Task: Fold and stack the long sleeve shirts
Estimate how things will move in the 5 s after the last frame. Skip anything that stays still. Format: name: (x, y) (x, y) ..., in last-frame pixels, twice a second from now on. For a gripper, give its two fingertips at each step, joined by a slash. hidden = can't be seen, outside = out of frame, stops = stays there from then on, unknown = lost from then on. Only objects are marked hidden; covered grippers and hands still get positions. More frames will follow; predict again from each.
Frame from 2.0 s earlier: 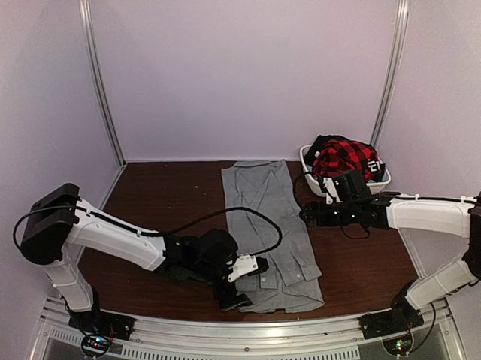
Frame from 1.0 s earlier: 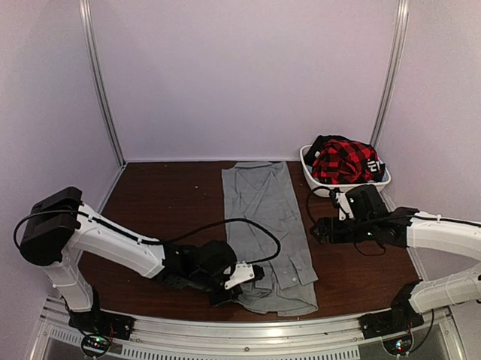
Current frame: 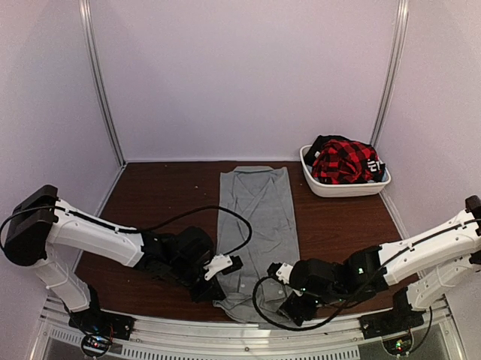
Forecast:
gray long sleeve button-up shirt: (258, 246) (258, 247) (254, 250) (251, 243) (248, 233) (246, 225) stops
robot's left gripper: (223, 298)/(223, 298) (222, 298)/(223, 298) (223, 303)/(223, 304) (219, 309)/(219, 309) (218, 251)/(219, 251) (214, 236)/(214, 236) (208, 230)/(216, 230) (194, 220)/(210, 220) (203, 234)/(215, 234) (216, 237)/(216, 238) (213, 224)/(213, 224)
robot's right gripper: (278, 314)/(295, 291) (280, 317)/(291, 301) (286, 316)/(286, 316) (284, 308)/(284, 308) (272, 247)/(272, 247) (265, 233)/(267, 232) (277, 218)/(293, 214) (275, 240)/(291, 239) (269, 247)/(283, 245) (271, 241)/(271, 241) (267, 223)/(267, 223)

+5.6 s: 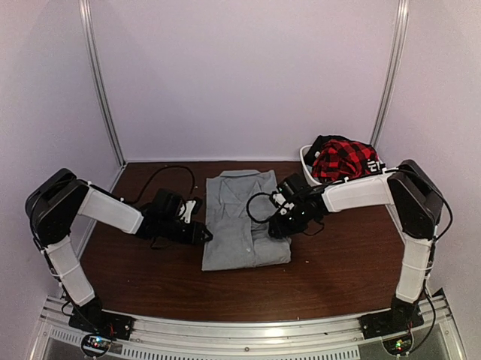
gray long sleeve button-up shirt: (244, 221) (245, 222) (245, 222) (245, 222) (249, 232) (254, 243) (258, 249) (260, 250) (259, 250) (255, 257) (252, 269)
robot's left gripper: (203, 237)/(211, 237) (202, 236)/(217, 244) (192, 239)/(207, 248) (191, 239)/(205, 247) (198, 240)/(209, 255) (222, 274)/(224, 300) (228, 282)/(228, 283) (236, 262)/(237, 263) (236, 266)/(236, 267) (228, 275)/(228, 276) (224, 280)/(224, 281)
robot's right gripper: (271, 233)/(284, 230) (284, 235)/(306, 225) (271, 263)/(288, 245) (267, 275)/(281, 258) (273, 277)/(274, 276) (276, 297)/(276, 296) (278, 303)/(279, 302) (277, 296)/(290, 274) (280, 294)/(294, 273) (283, 290)/(284, 289) (281, 286)/(281, 286)

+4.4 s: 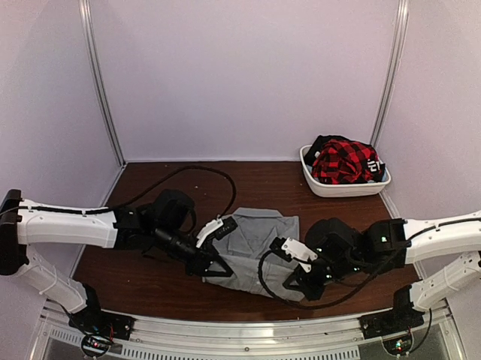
gray long sleeve button-up shirt: (256, 255) (252, 267) (250, 262) (250, 257) (250, 256) (250, 252) (251, 237) (253, 224) stops
robot's left gripper: (230, 273)/(231, 273) (223, 286)/(223, 287) (226, 247)/(227, 248) (223, 235)/(227, 233) (217, 239)/(224, 236) (221, 233)/(222, 233) (223, 212)/(223, 212) (222, 195)/(222, 194) (226, 206)/(226, 206) (221, 210)/(226, 207) (211, 207)/(218, 205)
robot's right gripper: (285, 287)/(285, 287) (282, 295)/(282, 294) (281, 248)/(286, 245) (275, 242)/(282, 241) (276, 237)/(276, 237) (278, 236)/(279, 236) (278, 215)/(279, 215) (283, 201)/(283, 201) (280, 210)/(281, 211) (281, 212)/(285, 214) (293, 202)/(300, 204)

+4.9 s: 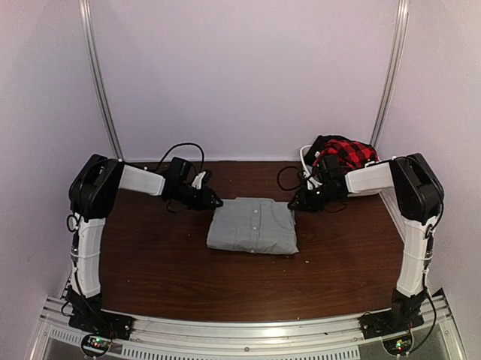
gray long sleeve button-up shirt: (253, 227) (253, 227) (253, 227) (253, 227) (253, 227) (255, 234) (259, 242) (259, 243) (255, 248) (263, 244) (311, 211)
robot's left gripper: (215, 207)/(222, 205) (208, 200)/(217, 199) (222, 241)/(230, 242) (219, 229)/(227, 231) (233, 232)/(242, 236) (224, 236)/(234, 239) (197, 239)/(216, 241) (207, 251)/(225, 248) (220, 258)/(230, 254) (223, 256)/(230, 253) (196, 217)/(210, 216)
robot's right gripper: (289, 206)/(295, 207) (286, 206)/(295, 206) (275, 240)/(284, 240) (271, 218)/(286, 215) (263, 195)/(278, 194) (276, 224)/(288, 224) (286, 226)/(304, 226) (275, 224)/(291, 223) (271, 232)/(277, 234) (269, 238)/(270, 239) (334, 171)/(335, 171)

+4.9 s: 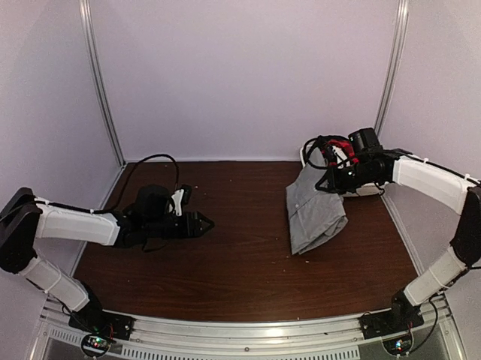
gray long sleeve button-up shirt: (314, 206) (300, 225) (272, 244) (257, 253) (257, 253) (257, 252) (257, 251) (261, 251) (247, 249) (241, 248) (241, 248)
robot's left gripper: (201, 226)/(213, 225) (181, 217)/(197, 217) (161, 212)/(178, 211) (172, 221)/(186, 220) (177, 227)/(191, 226) (191, 246)/(205, 245) (206, 253)/(218, 250) (219, 245)/(228, 242) (212, 213)/(222, 208) (190, 214)/(204, 210) (191, 259)/(209, 255)
robot's right gripper: (317, 187)/(318, 188) (310, 204)/(312, 204) (224, 258)/(246, 243) (236, 237)/(258, 228) (234, 248)/(248, 242) (233, 259)/(251, 251) (269, 228)/(290, 225) (283, 255)/(302, 253) (249, 287)/(267, 281) (266, 246)/(290, 239) (265, 224)/(286, 218)

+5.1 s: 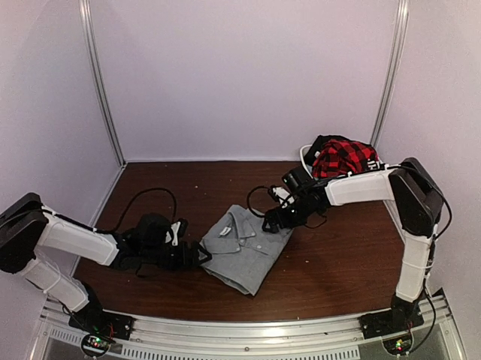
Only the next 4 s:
gray long sleeve button-up shirt: (241, 248) (238, 256) (211, 240) (198, 232) stops
robot's left gripper: (193, 262)/(211, 257) (196, 253)/(207, 247) (182, 216)/(193, 210) (148, 196)/(165, 189) (136, 173)/(159, 166) (130, 148)/(157, 146) (123, 151)/(150, 152) (125, 157)/(151, 159) (126, 157)/(152, 159)
robot's right gripper: (264, 229)/(283, 225) (262, 257)/(278, 254) (227, 254)/(244, 254) (214, 244)/(232, 244) (264, 203)/(290, 203) (320, 156)/(348, 159) (337, 146)/(367, 148) (339, 155)/(369, 154) (336, 156)/(366, 154)

